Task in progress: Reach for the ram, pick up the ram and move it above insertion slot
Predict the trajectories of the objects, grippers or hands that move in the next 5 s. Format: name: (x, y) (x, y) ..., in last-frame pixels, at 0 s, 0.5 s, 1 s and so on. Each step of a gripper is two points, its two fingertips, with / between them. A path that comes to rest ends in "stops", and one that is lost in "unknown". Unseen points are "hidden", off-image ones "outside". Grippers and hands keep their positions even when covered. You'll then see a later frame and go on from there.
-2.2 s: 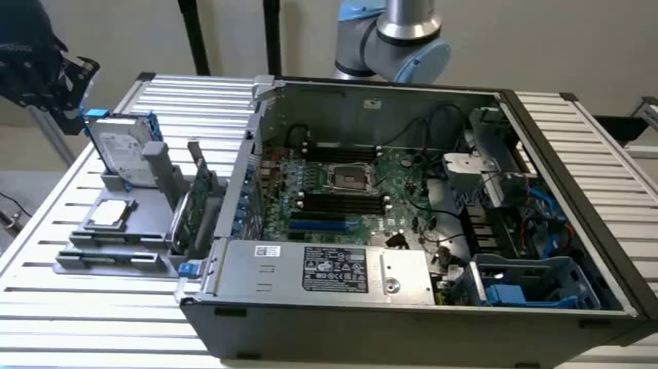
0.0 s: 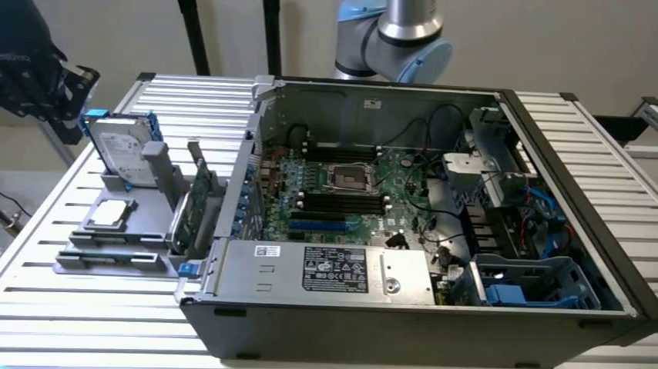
gripper: (76, 137)/(75, 137) (77, 146)/(77, 146) (79, 157)/(78, 157) (79, 166)/(78, 166) (79, 174)/(78, 174) stops

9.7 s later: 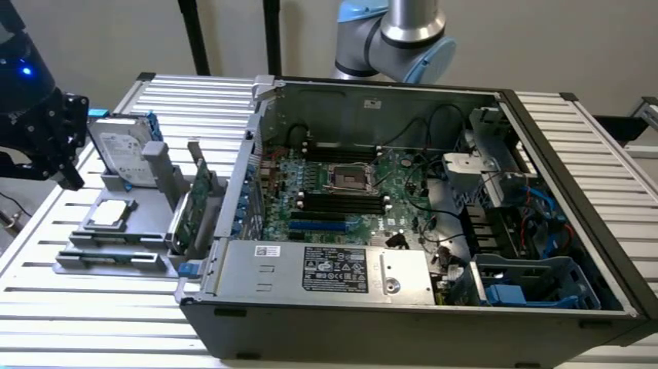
gripper: (76, 186)/(75, 186) (76, 187)/(76, 187) (77, 187)/(77, 188) (83, 183)/(73, 196) (87, 186)/(74, 203) (90, 191)/(77, 208) (92, 197)/(80, 214) (95, 203)/(83, 220) (96, 210)/(85, 227) (98, 216)/(87, 234) (101, 221)/(90, 238)

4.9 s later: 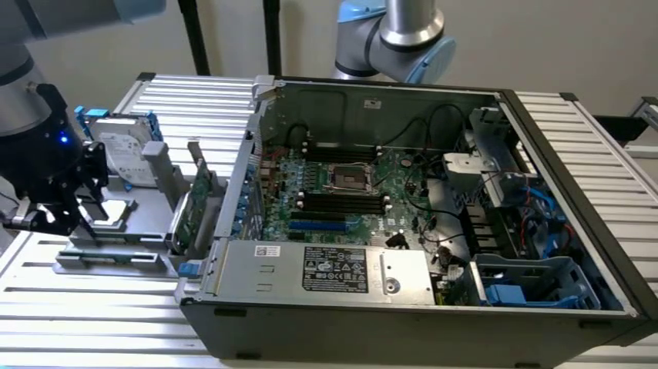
gripper: (100, 220)/(89, 237) (103, 224)/(92, 241) (105, 228)/(95, 245) (107, 232)/(97, 249) (108, 235)/(98, 252) (109, 239)/(99, 256) (111, 242)/(102, 259) (114, 244)/(105, 261) (115, 247)/(107, 264) stops

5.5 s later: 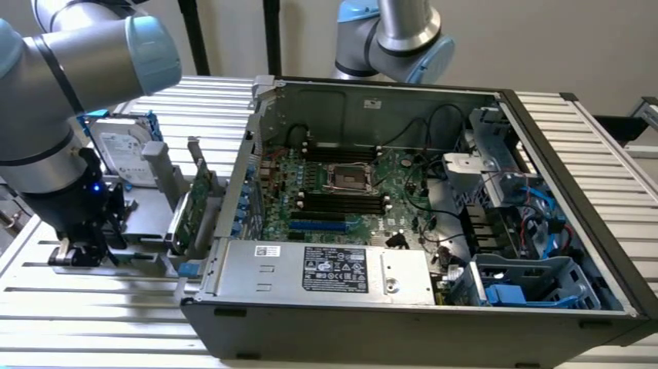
green RAM stick: (109, 258) (110, 257) (110, 256) (111, 255) (111, 254) (110, 253) (110, 252) (109, 251) (108, 248) (106, 244) (102, 239)
gripper: (118, 250)/(110, 266) (117, 253)/(112, 264) (116, 255)/(113, 261) (115, 257)/(114, 259) (116, 255)/(115, 258) (117, 253)/(116, 256) (117, 253)/(116, 255) (116, 252)/(115, 255) (114, 250)/(113, 252) (111, 247)/(110, 249) (109, 242)/(108, 244)

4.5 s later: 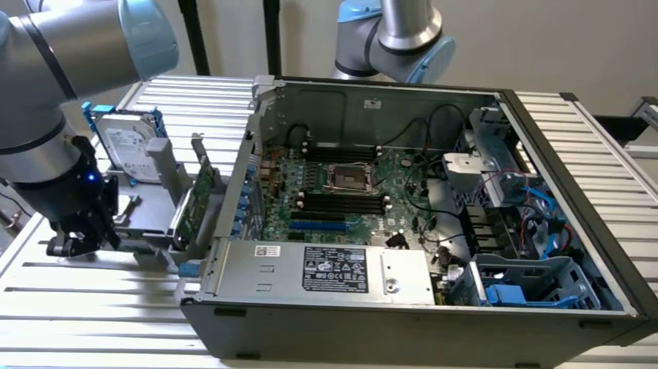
green RAM stick: (106, 244) (102, 239) (99, 232) (97, 223) (99, 213) (102, 202) (106, 190) (111, 179) (118, 167) (126, 156) (138, 144)
gripper: (111, 247)/(110, 249) (109, 242)/(108, 244) (105, 235)/(104, 237) (105, 225)/(104, 228) (108, 215)/(107, 218) (113, 205)/(112, 207) (119, 193)/(118, 195) (125, 181)/(124, 183) (133, 169)/(132, 171) (142, 156)/(141, 159) (158, 144)/(157, 147)

